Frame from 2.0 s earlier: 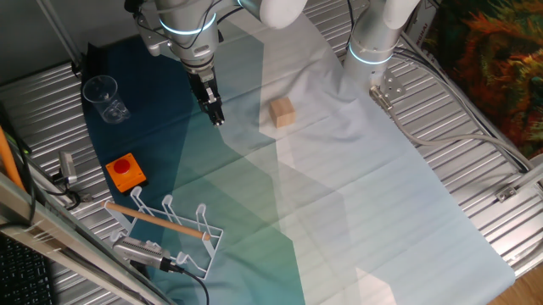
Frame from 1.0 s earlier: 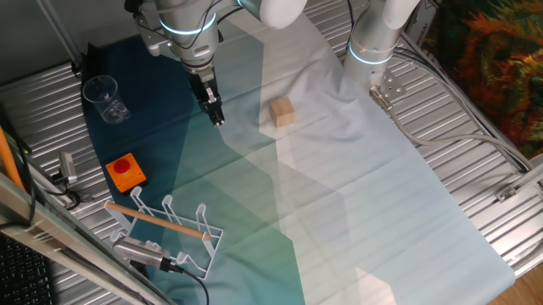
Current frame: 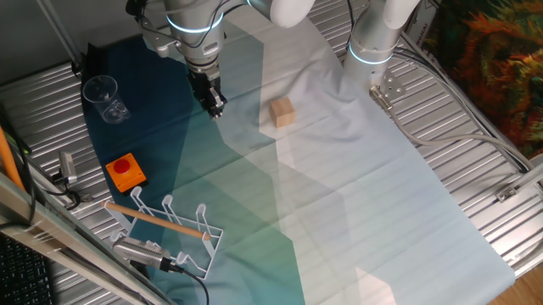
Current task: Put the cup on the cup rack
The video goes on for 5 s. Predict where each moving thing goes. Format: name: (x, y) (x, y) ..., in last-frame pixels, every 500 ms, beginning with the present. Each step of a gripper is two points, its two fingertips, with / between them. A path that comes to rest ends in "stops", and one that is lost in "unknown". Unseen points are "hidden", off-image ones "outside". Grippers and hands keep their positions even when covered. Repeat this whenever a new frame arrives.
gripper: (214, 119)/(205, 107) (209, 114)/(209, 114) (209, 113)/(209, 113) (204, 115)/(204, 115) (190, 114)/(190, 114) (180, 120)/(180, 120) stops

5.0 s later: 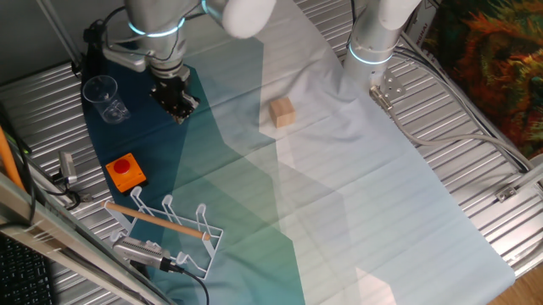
gripper: (179, 121)/(179, 121) (180, 120)/(180, 120) (176, 120)/(176, 120) (163, 110)/(163, 110) (160, 107)/(160, 107) (159, 109)/(159, 109) (156, 106)/(156, 106) stops

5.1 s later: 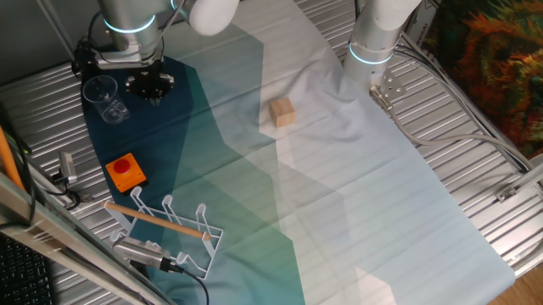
gripper: (155, 104)/(155, 104) (153, 105)/(153, 105) (141, 112)/(141, 112) (134, 114)/(134, 114) (126, 117)/(126, 117) (125, 118)/(125, 118) (126, 119)/(126, 119) (125, 119)/(125, 119) (128, 118)/(121, 122) stops

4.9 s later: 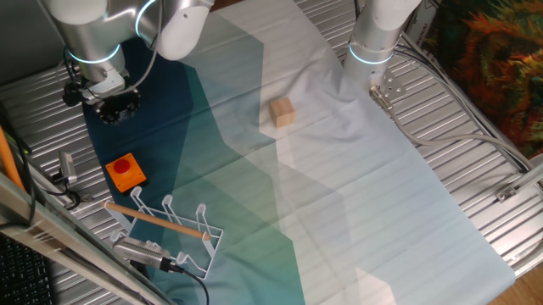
clear plastic cup: (106, 99) (106, 99) (106, 99) (106, 99) (106, 99) (108, 99) (109, 99) (110, 98) (115, 102) (119, 106) (124, 109)
gripper: (128, 120)/(121, 123) (131, 118)/(118, 124) (132, 116)/(119, 123) (132, 116)/(120, 123) (132, 114)/(120, 120) (132, 114)/(123, 119) (131, 116)/(124, 119) (130, 115)/(125, 118) (131, 114)/(126, 116) (135, 120)/(130, 122) (142, 127)/(136, 129)

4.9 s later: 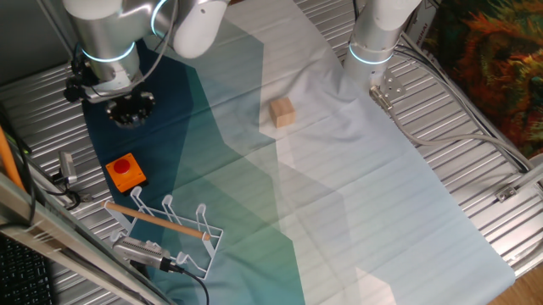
clear plastic cup: (123, 108) (126, 111) (128, 113) (129, 115) (129, 119) (131, 122) (132, 124) (132, 125) (132, 125) (136, 121) (162, 114)

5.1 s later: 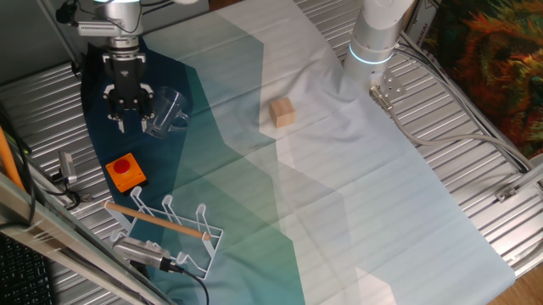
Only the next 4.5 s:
gripper: (143, 132)/(127, 133) (143, 132)/(127, 133) (143, 132)/(128, 132) (143, 132)/(127, 131) (143, 133)/(129, 132) (144, 132)/(129, 132) (147, 129)/(134, 129) (149, 131)/(135, 130) (153, 131)/(132, 129) (159, 130)/(132, 127)

